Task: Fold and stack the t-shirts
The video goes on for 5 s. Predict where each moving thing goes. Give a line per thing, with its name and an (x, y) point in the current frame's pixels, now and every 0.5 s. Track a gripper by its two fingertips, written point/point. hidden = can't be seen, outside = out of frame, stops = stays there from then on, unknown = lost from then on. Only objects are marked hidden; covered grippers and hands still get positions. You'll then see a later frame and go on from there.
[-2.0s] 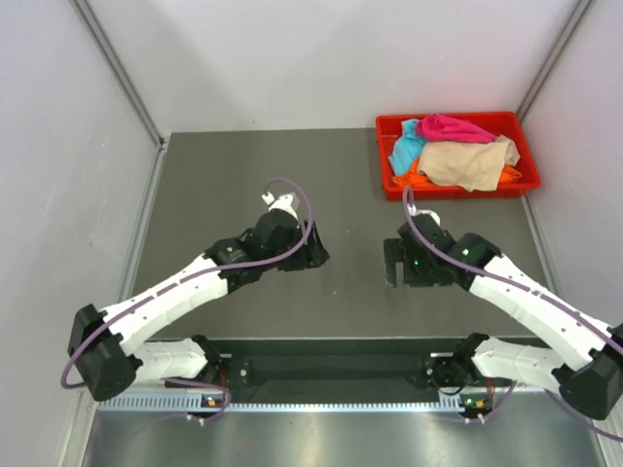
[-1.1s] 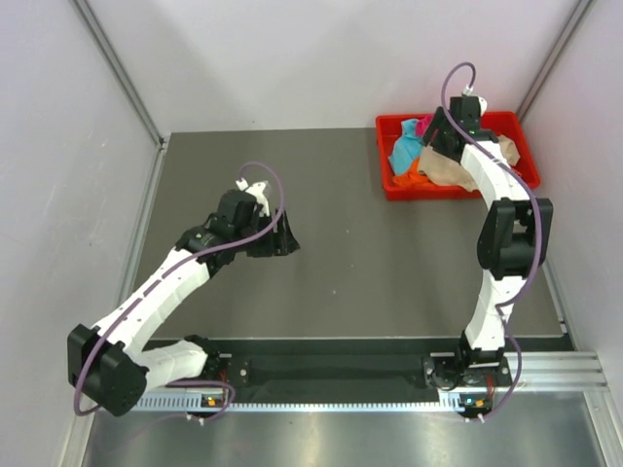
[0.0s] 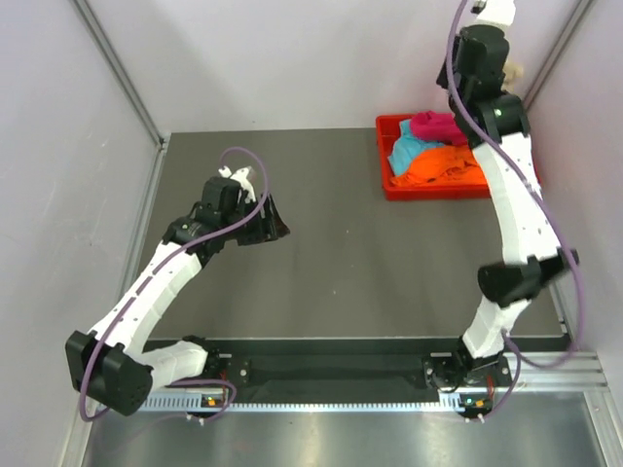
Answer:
beige t-shirt: (494, 109) (342, 235) (314, 288) (313, 289) (313, 289) (325, 248) (407, 201) (296, 246) (296, 248) (296, 248) (283, 242)
robot's left gripper: (268, 236)/(288, 231) (249, 225)/(271, 219) (284, 273)/(306, 270) (263, 258)/(282, 250) (276, 258)/(288, 252) (290, 211)/(290, 211) (363, 116)/(363, 116) (184, 194)/(209, 176) (252, 267)/(276, 255) (267, 255)/(290, 243) (281, 227)/(281, 227)
robot's right gripper: (454, 61)/(454, 61) (345, 163)/(379, 158) (381, 251)/(405, 251) (340, 249)/(363, 245) (323, 260)/(336, 256) (353, 212)/(353, 212) (448, 138)/(448, 138) (255, 238)/(275, 227) (375, 244)/(399, 247) (382, 254)/(408, 259) (375, 257)/(387, 259)

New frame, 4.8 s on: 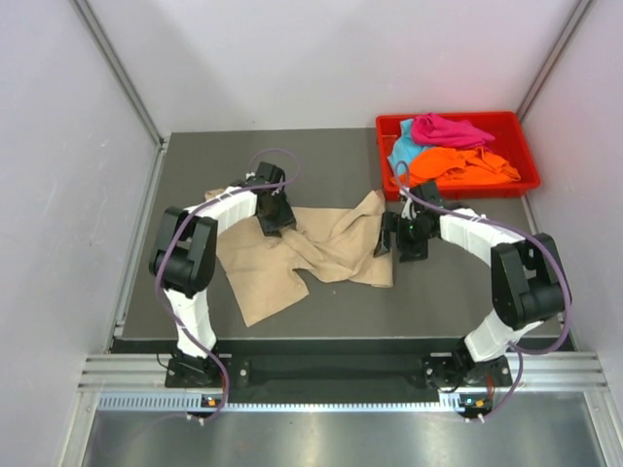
beige t-shirt: (294, 247) (263, 232) (258, 228) stops
robot's left gripper: (281, 234)/(293, 229) (233, 205)/(233, 205) (222, 242)/(235, 234) (234, 270)/(244, 262) (237, 271)/(246, 263) (241, 270)/(249, 262) (243, 272)/(250, 265) (243, 272)/(249, 265) (242, 273)/(249, 266) stops
robot's right gripper: (376, 255)/(399, 260) (345, 243)/(345, 243) (324, 280)/(342, 274) (324, 244)/(343, 253) (334, 254)/(334, 254) (370, 239)/(389, 235) (333, 230)/(344, 230) (335, 239)/(346, 242) (336, 239)/(337, 239) (341, 245)/(343, 245) (344, 246)/(347, 246)

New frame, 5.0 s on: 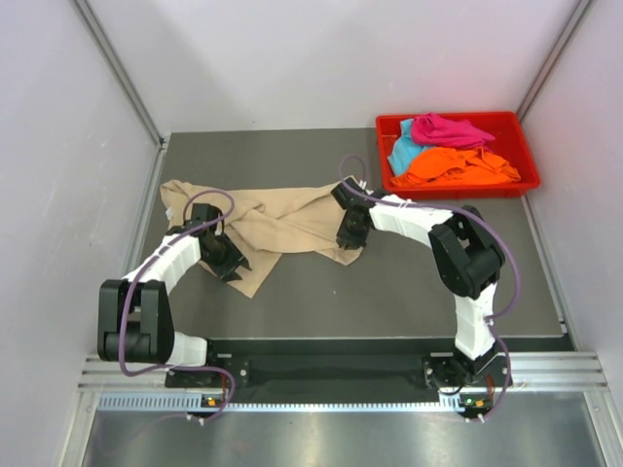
beige t-shirt: (261, 225) (261, 225) (261, 225) (261, 225) (261, 225) (261, 225) (266, 192) (266, 143) (210, 165) (240, 237) (278, 247)
robot's left gripper: (242, 277)/(250, 270) (242, 277)/(250, 270) (242, 278)/(249, 270) (241, 282)/(249, 273) (239, 298)/(246, 290) (243, 294)/(245, 292) (225, 227)/(225, 227) (165, 78)/(165, 78) (35, 65)/(35, 65) (89, 73)/(89, 73) (199, 163)/(199, 163)
robot's right gripper: (344, 245)/(346, 246) (340, 242)/(346, 244) (338, 242)/(339, 243) (339, 243)/(339, 243) (346, 243)/(346, 243) (346, 242)/(346, 242) (340, 195)/(340, 195) (386, 83)/(386, 83) (443, 112)/(443, 112) (396, 123)/(396, 123) (349, 160)/(349, 160)

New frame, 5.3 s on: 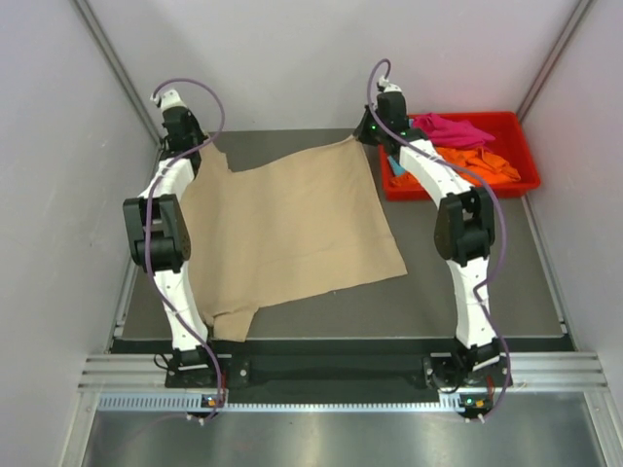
beige t-shirt: (276, 230) (275, 228) (255, 199) (200, 135) (205, 223) (265, 262) (273, 231) (272, 226) (270, 235) (270, 241) (270, 241)
robot's left gripper: (194, 130)/(194, 130) (199, 129)/(199, 129) (140, 69)/(140, 69) (3, 48)/(3, 48) outside (179, 162)/(179, 162) (171, 148)/(171, 148) (158, 133)/(158, 133) (147, 130)/(147, 130) (182, 182)/(182, 182) (189, 197)/(200, 185)
robot's right gripper: (356, 134)/(356, 134) (361, 135)/(361, 135) (371, 131)/(371, 131) (402, 98)/(402, 98) (404, 118)/(404, 118) (338, 141)/(338, 141) (353, 128)/(353, 128) (352, 127)/(352, 127) (360, 142)/(360, 142) (364, 142)/(364, 142) (364, 148)/(364, 148)

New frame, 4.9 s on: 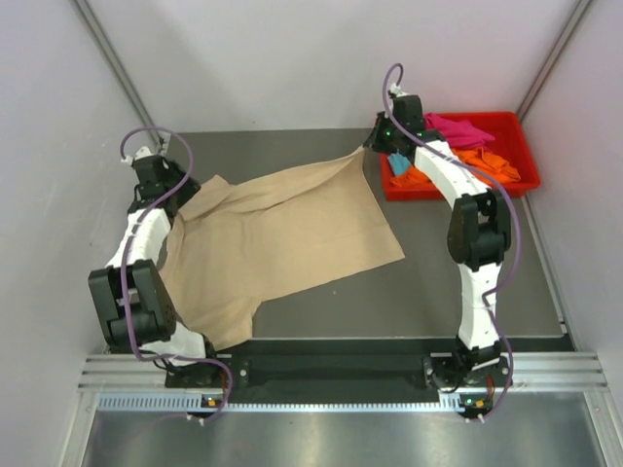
robot's left gripper: (186, 194)/(197, 184) (178, 206)/(187, 198) (179, 213)/(186, 207) (200, 227)/(206, 223) (183, 216)/(190, 212) (170, 232)/(178, 226) (179, 235)/(185, 229) (182, 233)/(182, 233) (137, 201)/(137, 201) (157, 203)/(157, 203) (167, 202)/(167, 202)
robot's right gripper: (365, 146)/(365, 146) (364, 169)/(366, 169) (361, 169)/(364, 169) (352, 175)/(355, 175) (353, 179)/(356, 180) (353, 181)/(355, 181) (352, 181)/(354, 181) (353, 181)/(358, 182) (358, 159)/(369, 162) (350, 180)/(359, 184) (350, 189)/(356, 192)

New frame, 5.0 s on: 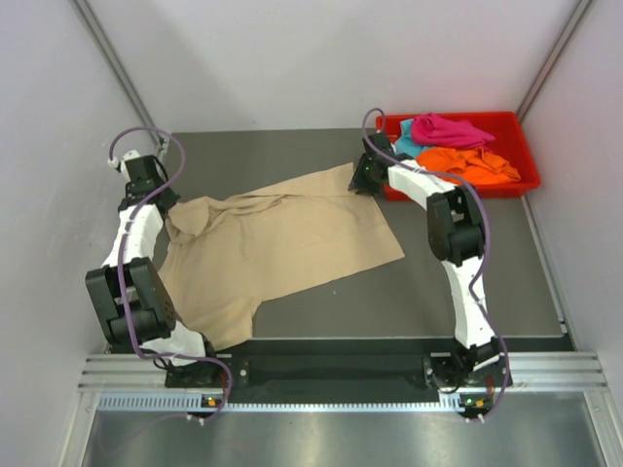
beige t-shirt: (269, 246) (269, 246) (270, 243) (275, 233) (275, 221) (274, 219) (275, 227) (275, 237) (276, 242) stops
robot's left gripper: (168, 202)/(168, 202) (168, 202)/(168, 202) (170, 201)/(170, 201) (178, 163)/(178, 163) (183, 125)/(183, 125) (193, 122)/(193, 122) (189, 154)/(189, 154) (179, 191)/(179, 191) (171, 229)/(171, 229) (155, 250)/(168, 234) (163, 232)/(175, 219)
robot's right gripper: (350, 190)/(356, 193) (348, 193)/(354, 196) (351, 189)/(351, 189) (346, 135)/(346, 135) (350, 116)/(350, 116) (355, 123)/(355, 123) (357, 143)/(357, 143) (365, 162)/(365, 162) (376, 171)/(376, 171) (365, 168)/(379, 172) (351, 149)/(370, 152)

